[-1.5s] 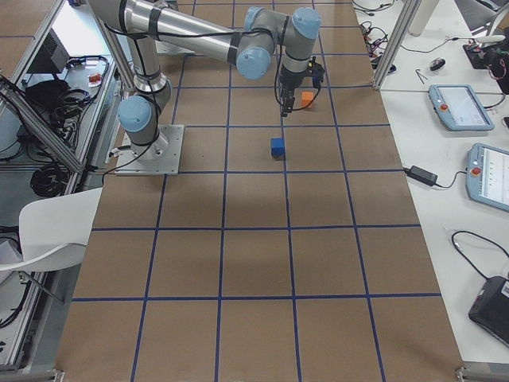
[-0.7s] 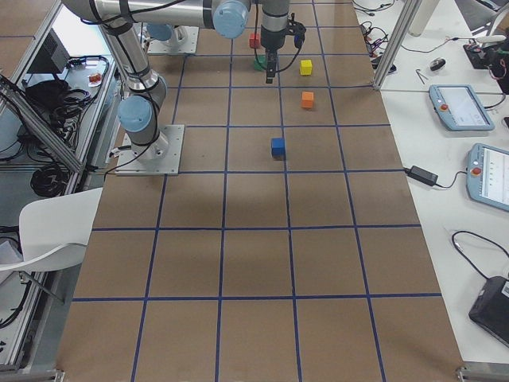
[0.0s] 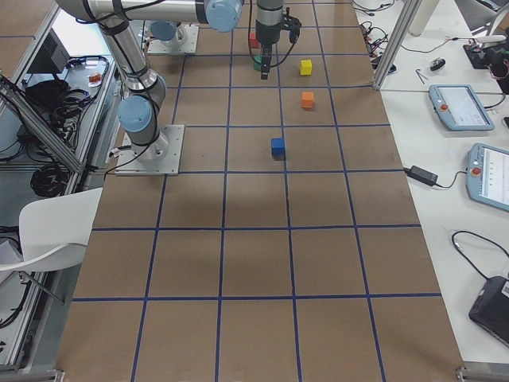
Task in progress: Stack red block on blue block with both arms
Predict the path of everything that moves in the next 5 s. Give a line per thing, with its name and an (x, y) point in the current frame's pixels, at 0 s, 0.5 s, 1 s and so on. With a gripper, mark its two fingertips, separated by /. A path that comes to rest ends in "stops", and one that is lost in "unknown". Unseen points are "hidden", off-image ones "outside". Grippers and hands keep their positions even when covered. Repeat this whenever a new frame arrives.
red block: (254, 41) (254, 41) (254, 41) hidden hidden hidden (280, 44) (280, 65) (280, 77) (280, 82) (281, 83)
right gripper: (262, 38)/(262, 33) (259, 40)/(259, 35) (256, 42)/(256, 37) (256, 42)/(256, 37) (257, 41)/(257, 37) (267, 38)/(267, 34) (280, 46)/(280, 42) (281, 67)/(280, 62) (280, 79)/(280, 74) (282, 82)/(282, 76) (283, 68)/(282, 61)

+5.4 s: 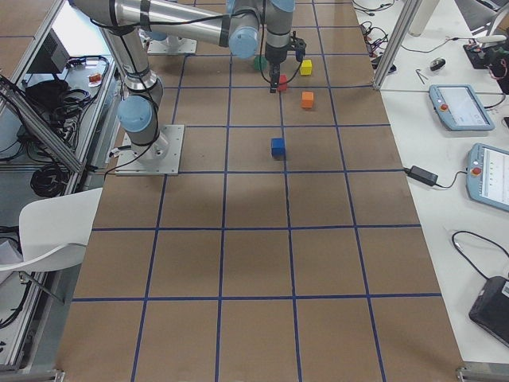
red block: (281, 83) (281, 83) (281, 83) (281, 83) (281, 83) (283, 81) (285, 79) (287, 78) (290, 91) (292, 105) (291, 117)
left gripper: (273, 93)/(273, 86) (284, 89)/(283, 82) (294, 85)/(293, 78) (289, 86)/(288, 79) (284, 86)/(283, 79) (284, 84)/(284, 78) (285, 81)/(285, 76) (287, 80)/(287, 75) (289, 94)/(289, 89) (292, 108)/(292, 102) (291, 120)/(291, 114)

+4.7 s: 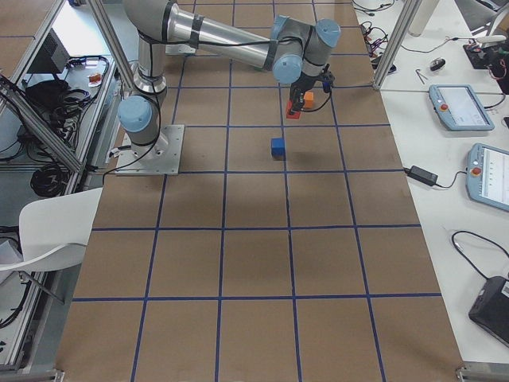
red block: (293, 111) (289, 121) (285, 132) (283, 136) (282, 137) stops
left gripper: (293, 113)/(293, 107) (289, 124)/(289, 118) (285, 135)/(285, 129) (283, 139)/(283, 132) (282, 140)/(282, 134) (281, 141)/(281, 135) (280, 141)/(280, 134) (281, 139)/(281, 130) (280, 128)/(280, 119) (273, 102)/(273, 95) (270, 88)/(270, 81)

